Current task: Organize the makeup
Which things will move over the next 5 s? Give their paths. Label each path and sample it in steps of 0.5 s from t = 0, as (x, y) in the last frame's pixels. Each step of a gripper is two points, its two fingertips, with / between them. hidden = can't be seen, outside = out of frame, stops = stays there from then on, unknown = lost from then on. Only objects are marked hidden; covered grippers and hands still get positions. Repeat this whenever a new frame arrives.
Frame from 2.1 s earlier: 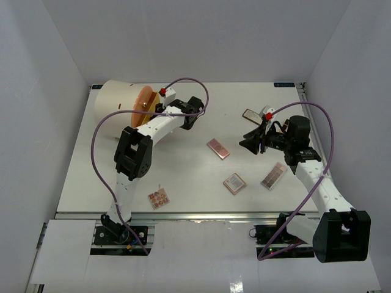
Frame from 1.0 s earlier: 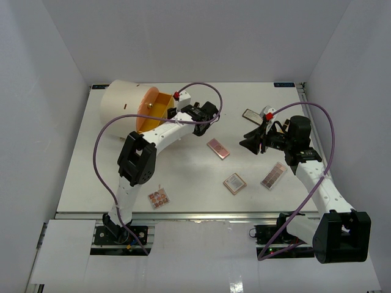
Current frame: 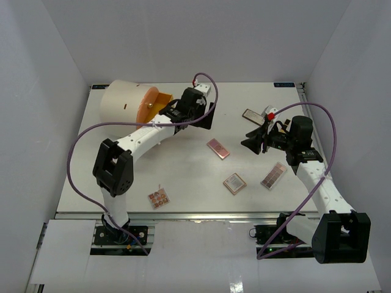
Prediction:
black and gold lipstick: hidden (195, 109) (195, 109) (194, 108) (193, 104) (189, 102) hidden hidden hidden hidden hidden
robot's left gripper: (191, 116)/(209, 122) (190, 107)/(206, 110) (187, 110)/(201, 113) (193, 110)/(197, 111) (200, 115)/(204, 116) (163, 112)/(168, 113) (152, 115)/(157, 117) (148, 112)/(164, 117) (169, 134)/(185, 143) stops
robot's right gripper: (241, 142)/(246, 135) (241, 142)/(246, 135) (241, 143)/(245, 136) (241, 143)/(246, 136) (249, 139)/(254, 133) (250, 139)/(255, 132) (249, 139)/(255, 133) (250, 139)/(256, 132) (268, 130)/(287, 131) (276, 120)/(293, 123) (276, 121)/(290, 124)

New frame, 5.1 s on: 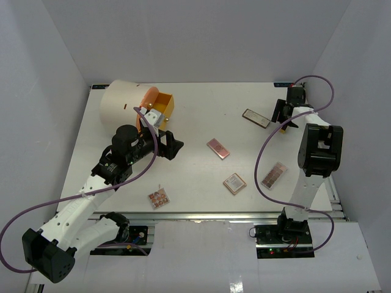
black and gold lipstick: (285, 126) (285, 126) (284, 126) (265, 120) (219, 114) (172, 120) (155, 120) hidden (159, 118) hidden hidden
robot's left gripper: (166, 133)/(183, 143) (166, 133)/(183, 143) (165, 133)/(182, 143) (162, 132)/(179, 143) (139, 126)/(160, 135) (101, 131)/(126, 130) (99, 133)/(123, 130) (100, 133)/(124, 131) (142, 130)/(160, 136) (182, 124)/(195, 129) (178, 124)/(182, 126)
robot's right gripper: (276, 122)/(290, 125) (280, 124)/(290, 127) (281, 125)/(287, 127) (276, 125)/(280, 126) (218, 114)/(220, 111) (170, 121)/(168, 116) (156, 118)/(154, 114) (158, 120)/(149, 107) (203, 121)/(204, 104) (241, 137)/(245, 131) (242, 137)/(246, 131)

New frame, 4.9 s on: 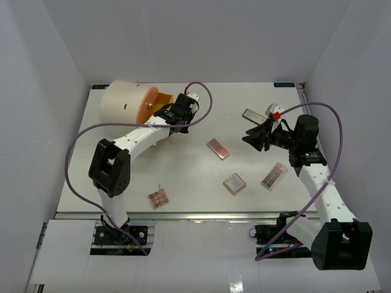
yellow drawer: (156, 117) (154, 116) (145, 114) stops
robot's left gripper: (179, 125)/(183, 127) (166, 122)/(177, 127) (156, 118)/(173, 125) (161, 120)/(176, 126) (154, 127)/(163, 128) (154, 125)/(161, 125) (154, 125)/(161, 125) (154, 125)/(160, 125) (152, 127)/(159, 127) stops

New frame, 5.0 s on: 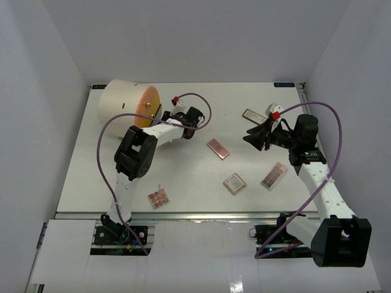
gray-green drawer: (148, 121) (157, 125) stops
square palette with round pans: (159, 198) (159, 198) (159, 198) (159, 198) (159, 198) (159, 198) (161, 194) (165, 188) (168, 183) hidden hidden
robot's left gripper: (155, 128)/(159, 128) (173, 133)/(173, 133) (175, 136)/(184, 137) (173, 152)/(192, 156) (148, 194)/(167, 186) (145, 205)/(163, 194) (149, 204)/(167, 194) (151, 202)/(167, 195) (166, 168)/(182, 168) (164, 127)/(176, 137) (157, 108)/(168, 119)

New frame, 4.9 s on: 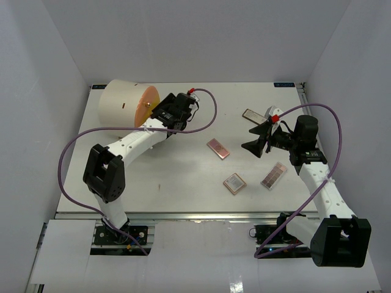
square palette with round pans: hidden hidden hidden (162, 109) (162, 109) (161, 111) (160, 113) (160, 114) hidden hidden (153, 131)
robot's left gripper: (156, 109)/(167, 121) (157, 108)/(168, 119) (159, 105)/(171, 115) (156, 105)/(166, 115) (156, 102)/(166, 111) (154, 101)/(166, 111) (154, 101)/(166, 112) (156, 103)/(169, 114) (157, 107)/(171, 117) (173, 111)/(190, 119) (170, 153)/(185, 164)
robot's right gripper: (241, 144)/(249, 131) (241, 144)/(249, 131) (241, 144)/(249, 131) (241, 144)/(249, 131) (241, 144)/(249, 131) (242, 144)/(249, 131) (242, 144)/(249, 131) (242, 144)/(249, 131) (242, 144)/(249, 131) (242, 145)/(249, 131) (219, 149)/(229, 135)

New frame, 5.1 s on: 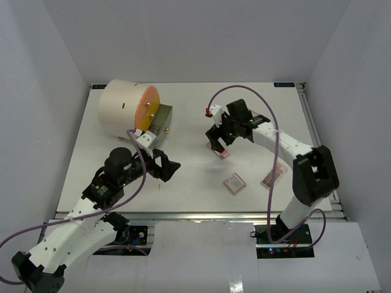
pink rectangular blush palette: (218, 149) (222, 144) (219, 149) (219, 149) (218, 149) hidden (169, 121) (158, 122) (156, 126) (159, 126) (159, 129)
robot's left gripper: (164, 152)/(180, 163) (152, 144)/(170, 153) (150, 143)/(168, 152) (147, 142)/(166, 151) (147, 142)/(166, 151) (140, 142)/(160, 151) (122, 142)/(143, 147) (120, 141)/(141, 146) (118, 141)/(139, 146) (117, 141)/(139, 145) (129, 140)/(150, 146)
robot's right gripper: (212, 149)/(222, 136) (210, 153)/(221, 142) (212, 155)/(224, 144) (212, 156)/(223, 145) (214, 155)/(221, 148) (205, 145)/(207, 136) (172, 121)/(168, 112) (160, 125)/(155, 120) (159, 129)/(153, 124) (164, 133)/(154, 126) (187, 122)/(181, 104)

